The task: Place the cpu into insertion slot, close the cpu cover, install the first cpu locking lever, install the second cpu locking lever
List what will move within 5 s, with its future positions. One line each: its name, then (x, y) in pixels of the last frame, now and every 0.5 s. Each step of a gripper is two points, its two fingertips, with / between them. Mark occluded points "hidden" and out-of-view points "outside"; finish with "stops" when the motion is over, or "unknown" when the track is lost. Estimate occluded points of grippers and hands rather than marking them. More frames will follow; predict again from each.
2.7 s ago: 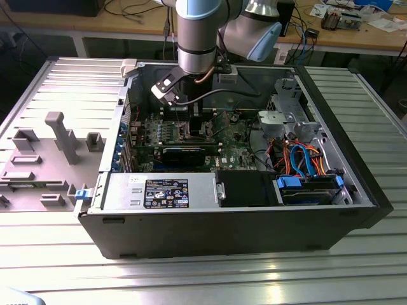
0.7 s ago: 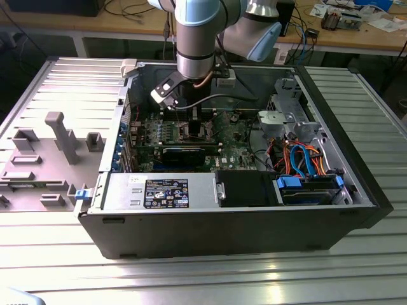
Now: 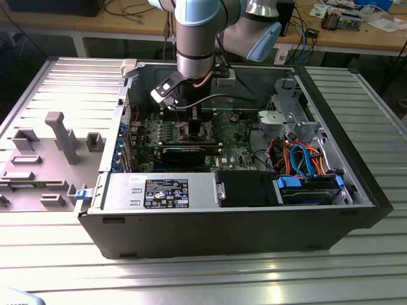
gripper: (193, 139)/(193, 127) (193, 139)/(193, 127) (193, 139)/(193, 127) (193, 139)/(193, 126) (194, 138)/(193, 124) (194, 135)/(193, 123) (194, 133)/(193, 128) (193, 130)/(193, 130) (194, 129)/(194, 129) stops

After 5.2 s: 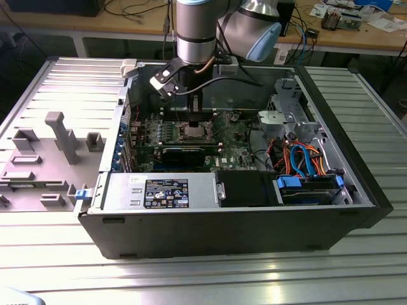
gripper: (194, 126)/(194, 126) (194, 125)/(194, 125) (194, 124)/(194, 124) (194, 123)/(194, 123) (194, 120)/(194, 120) (194, 115)/(194, 115) (195, 113)/(195, 113) (195, 113)/(195, 113) stops

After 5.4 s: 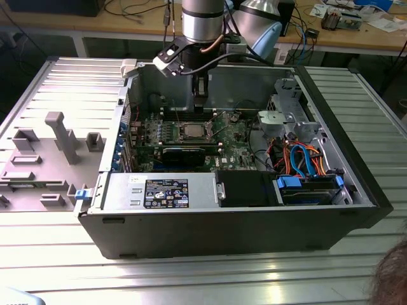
gripper: (198, 113)/(198, 113) (199, 113)/(199, 113) (199, 113)/(199, 113) (200, 113)/(200, 113) (201, 113)/(201, 113) (202, 113)/(202, 113) (204, 113)/(204, 113) (207, 114)/(207, 113) (209, 114)/(209, 113) (212, 114)/(212, 114) (217, 114)/(217, 114)

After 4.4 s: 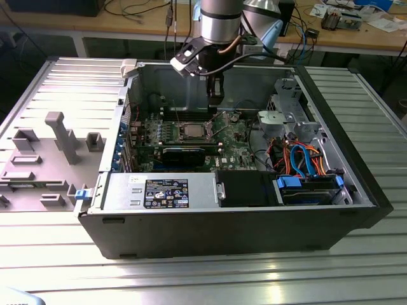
gripper: (212, 114)/(212, 114) (216, 114)/(216, 114) (219, 114)/(219, 114) (222, 114)/(222, 114) (226, 114)/(226, 114) (229, 114)/(229, 114) (231, 114)/(231, 114) (233, 114)/(233, 114) (236, 114)/(236, 114) stops

